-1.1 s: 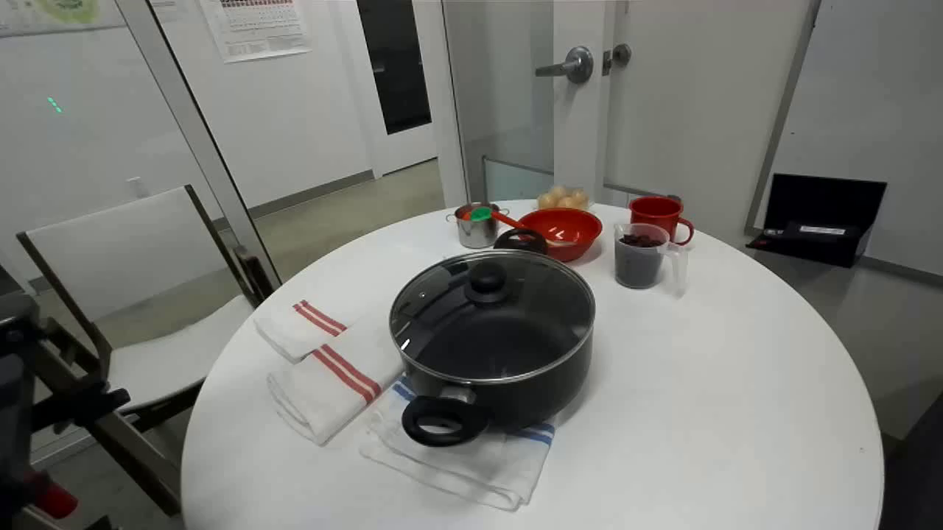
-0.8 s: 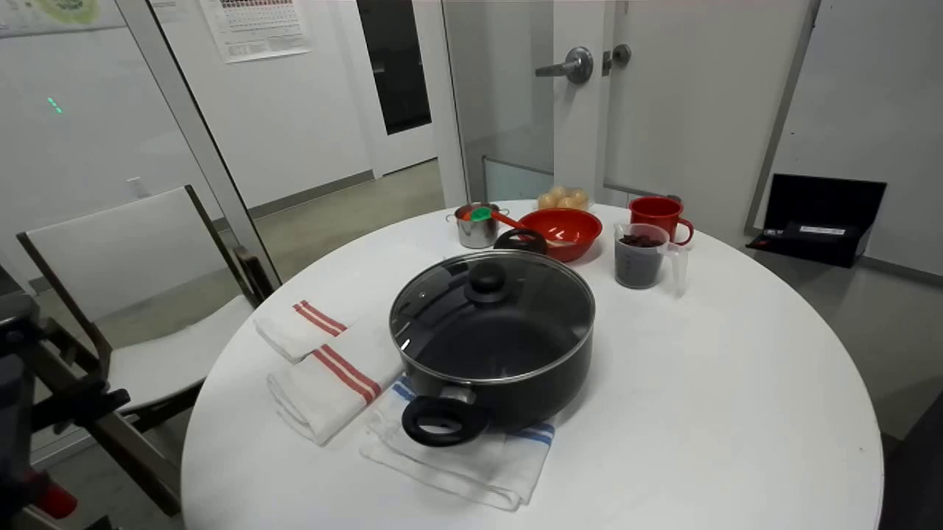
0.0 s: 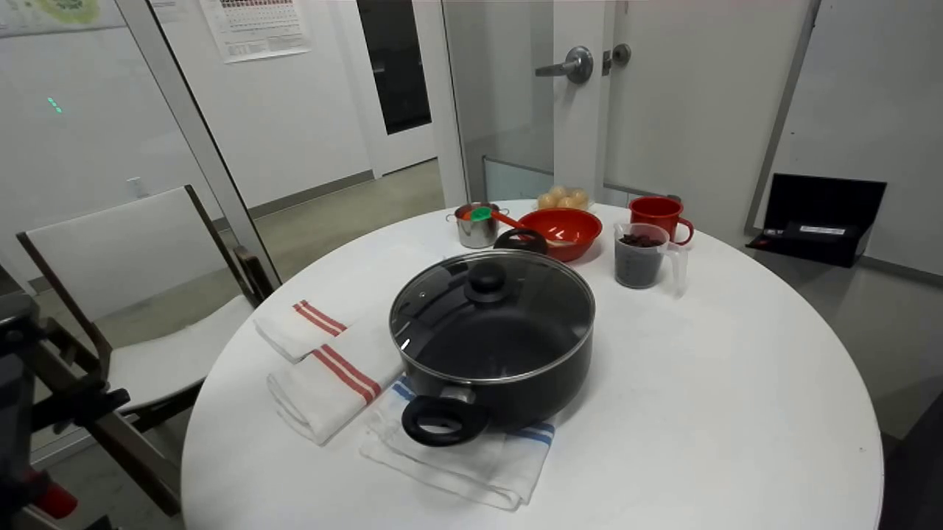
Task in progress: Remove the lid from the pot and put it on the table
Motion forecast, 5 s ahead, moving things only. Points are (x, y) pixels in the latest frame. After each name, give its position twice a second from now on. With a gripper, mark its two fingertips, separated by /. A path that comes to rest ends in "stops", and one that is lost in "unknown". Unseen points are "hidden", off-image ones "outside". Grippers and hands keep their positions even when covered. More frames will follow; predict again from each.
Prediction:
gripper: outside outside (408, 68)/(319, 76) (501, 156)/(415, 151) (525, 225)/(448, 210) (516, 261)/(447, 243) (503, 284)/(439, 265) (516, 290)/(452, 272) (524, 291)/(462, 275) (512, 290)/(475, 280) (511, 283)/(476, 275)

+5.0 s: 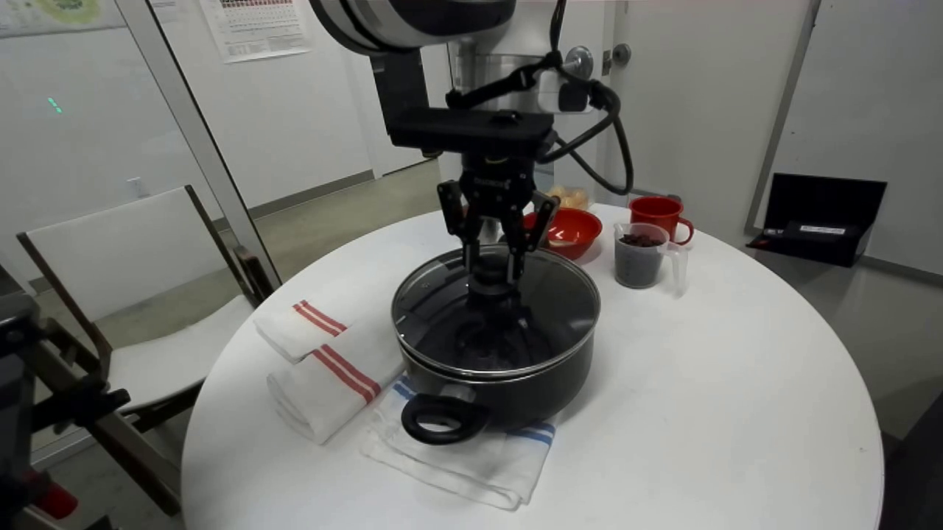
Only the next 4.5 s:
glass lid with black knob: (497, 308) (495, 260) (457, 213) (420, 211) (403, 223) (398, 238) (401, 262) (405, 282) stops
gripper: (511, 283)/(476, 275) (511, 228)/(473, 224) (470, 186)/(435, 187) (430, 184)/(399, 186) (416, 199)/(387, 201) (412, 218)/(385, 220) (417, 241)/(391, 242) (419, 266)/(393, 266) (423, 264)/(393, 265) (436, 243)/(389, 246)

